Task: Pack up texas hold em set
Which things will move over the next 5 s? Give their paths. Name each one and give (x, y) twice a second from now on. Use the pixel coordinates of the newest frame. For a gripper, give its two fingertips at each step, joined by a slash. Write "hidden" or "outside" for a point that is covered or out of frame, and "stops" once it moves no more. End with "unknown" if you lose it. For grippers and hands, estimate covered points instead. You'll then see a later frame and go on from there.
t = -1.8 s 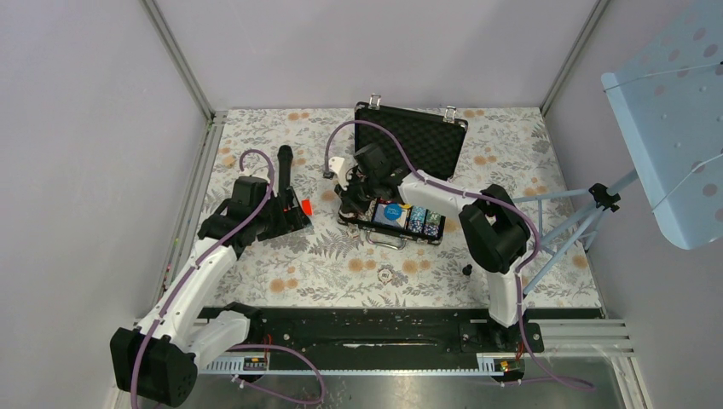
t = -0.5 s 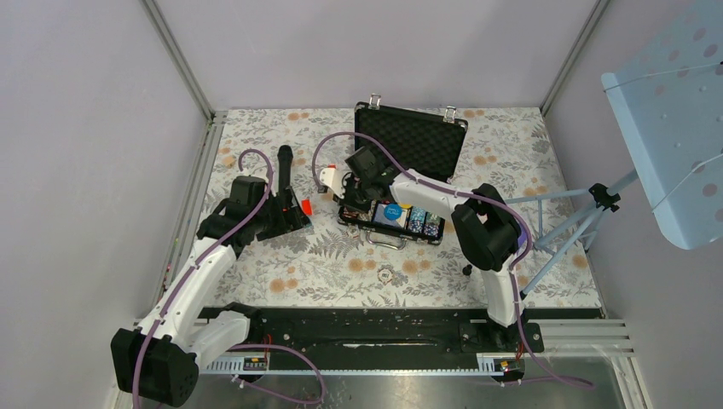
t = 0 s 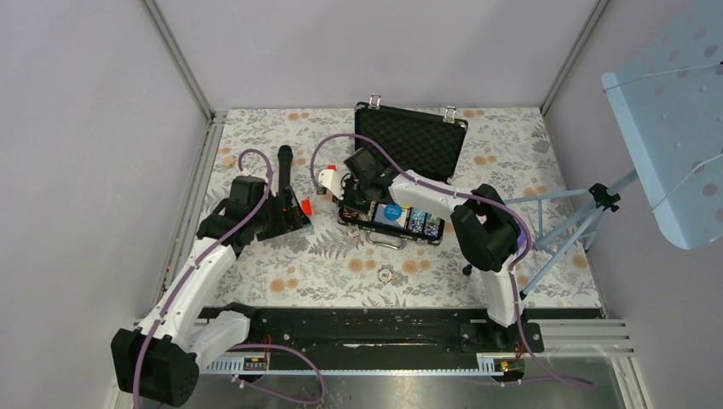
robot's left gripper: (283, 229)/(308, 220) (283, 229)/(308, 220) (283, 229)/(308, 220) (287, 231)/(312, 223) (319, 244)/(343, 239) (309, 242)/(335, 237) (303, 245)/(329, 239) (301, 246)/(327, 240) (301, 246)/(327, 240) (303, 246)/(329, 241) (313, 246)/(337, 240)
robot's right gripper: (349, 210)/(349, 210) (347, 209)/(348, 207) (343, 203)/(345, 198) (363, 213)/(370, 205) (395, 252)/(407, 249) (377, 274)/(395, 269) (374, 276)/(393, 270) (376, 277)/(390, 272) (377, 276)/(389, 272) (374, 274)/(385, 270) (375, 268)/(388, 263)

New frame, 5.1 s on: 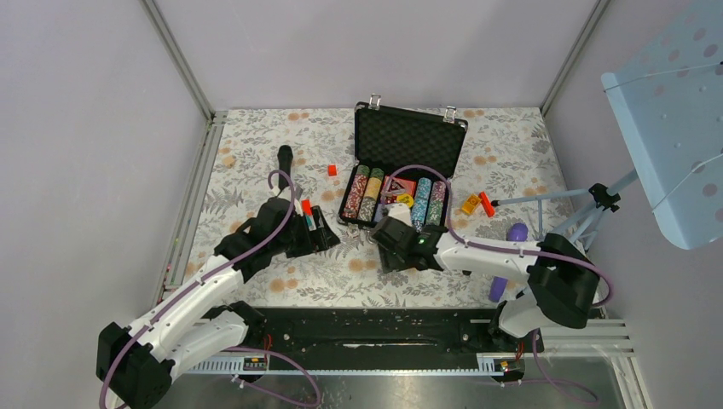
robot's left gripper: (314, 245)/(338, 239) (314, 249)/(338, 243) (314, 249)/(338, 243) (314, 249)/(338, 243) (311, 250)/(335, 244) (334, 269)/(361, 272) (364, 277)/(392, 286) (373, 284)/(396, 293) (383, 286)/(400, 293) (386, 288)/(398, 293) (379, 286)/(391, 291)
robot's right gripper: (387, 263)/(405, 258) (420, 258)/(442, 257) (419, 253)/(434, 253) (405, 266)/(418, 264) (371, 280)/(387, 277) (421, 243)/(440, 246) (441, 252)/(461, 257) (441, 254)/(461, 259) (440, 256)/(460, 260) (440, 256)/(460, 260) (434, 261)/(454, 264)

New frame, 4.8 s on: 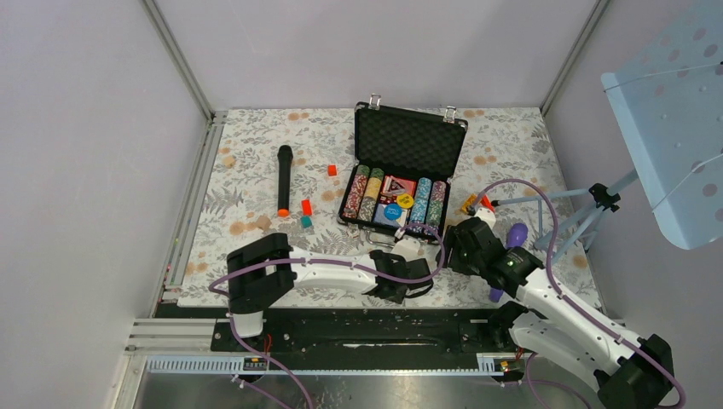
robot's right gripper: (437, 257)/(457, 261) (427, 263)/(446, 267) (419, 264)/(438, 267) (420, 263)/(439, 267) (420, 263)/(439, 267) (420, 263)/(439, 267) (417, 265)/(435, 269) stops

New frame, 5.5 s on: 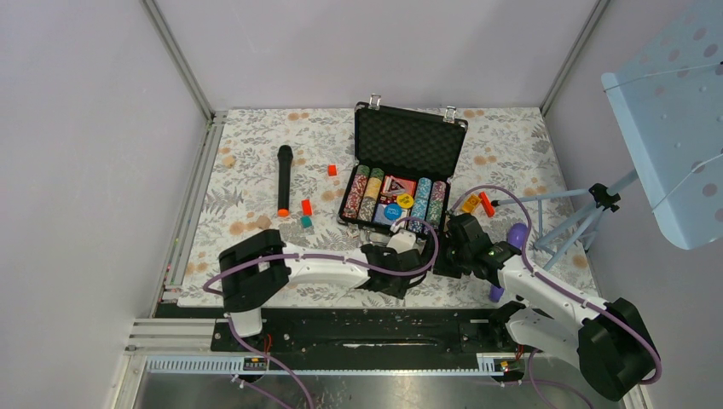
robot's left gripper: (377, 280)/(397, 288) (383, 280)/(395, 284) (384, 280)/(394, 284) (377, 275)/(398, 284) (383, 266)/(408, 276) (394, 266)/(409, 272) (396, 267)/(407, 271) (395, 268)/(404, 272) (393, 263)/(416, 273) (398, 265)/(410, 270) (398, 265)/(409, 270)
robot's right gripper: (415, 266)/(433, 270) (415, 265)/(433, 270) (415, 266)/(433, 271) (418, 265)/(436, 270) (428, 258)/(446, 264) (434, 255)/(452, 261) (434, 255)/(453, 261) (430, 255)/(448, 261) (433, 256)/(452, 262) stops

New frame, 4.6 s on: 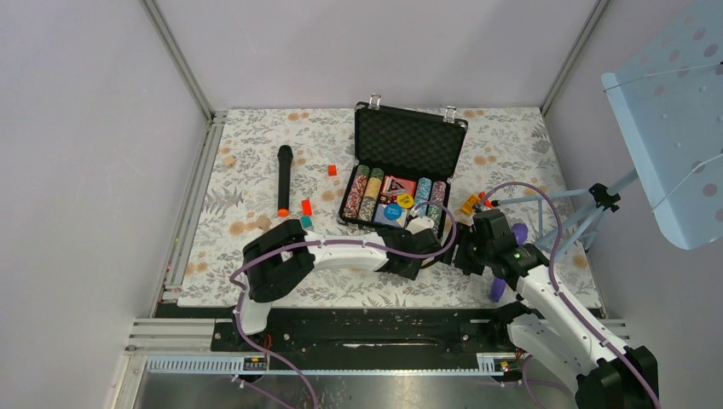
robot's left gripper: (399, 265)/(410, 270) (395, 267)/(406, 271) (377, 274)/(388, 278) (366, 278)/(377, 283) (365, 275)/(376, 279) (369, 268)/(381, 272) (373, 263)/(384, 267) stops
robot's right gripper: (436, 257)/(454, 263) (436, 257)/(454, 263) (434, 258)/(453, 264) (432, 256)/(450, 263) (432, 257)/(450, 263) (416, 257)/(432, 263) (395, 246)/(405, 254) (379, 256)/(388, 263) (374, 256)/(381, 262) stops

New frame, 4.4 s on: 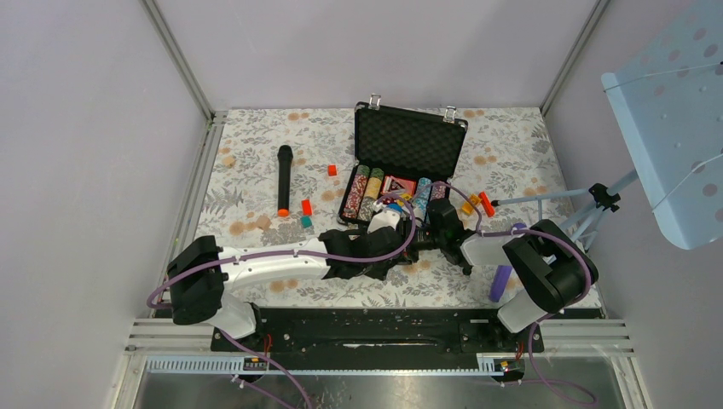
white poker chip: hidden hidden hidden hidden (372, 243) (353, 224) (347, 216) hidden hidden hidden hidden
robot's left gripper: (373, 262)/(384, 266) (373, 262)/(384, 266) (373, 261)/(385, 266) (375, 262)/(383, 265) (342, 229)/(369, 233) (276, 221)/(302, 211) (266, 230)/(293, 221) stops
robot's right gripper: (374, 258)/(377, 261) (374, 258)/(376, 260) (375, 262)/(377, 264) (376, 263)/(376, 263) (373, 243)/(373, 243) (349, 215)/(349, 215) (341, 208)/(341, 208) stops

